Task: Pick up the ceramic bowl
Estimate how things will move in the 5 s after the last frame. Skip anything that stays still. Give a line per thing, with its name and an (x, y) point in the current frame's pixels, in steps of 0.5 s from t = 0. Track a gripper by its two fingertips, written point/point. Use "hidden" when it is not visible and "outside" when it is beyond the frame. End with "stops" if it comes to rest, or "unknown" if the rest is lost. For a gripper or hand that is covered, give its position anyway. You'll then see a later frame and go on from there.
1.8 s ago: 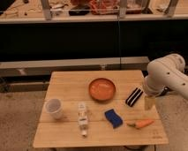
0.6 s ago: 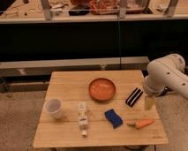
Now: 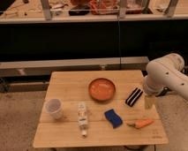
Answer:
robot's right gripper: (144, 109)/(137, 88) (141, 105)/(132, 84) (138, 103)/(126, 83) (133, 101)/(119, 83) (131, 100)/(115, 84) (129, 100)/(112, 86) (126, 100)/(108, 88) (123, 101)/(106, 91) (122, 101)/(105, 92) (122, 100)/(105, 92) (121, 100)/(104, 92)

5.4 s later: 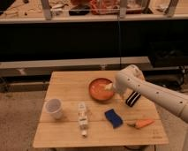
robot's right gripper: (120, 101)/(103, 93) (120, 101)/(103, 94) (120, 102)/(104, 95) (119, 102)/(105, 96) (116, 101)/(108, 98) (112, 98)/(111, 98) (113, 96)/(111, 96) stops

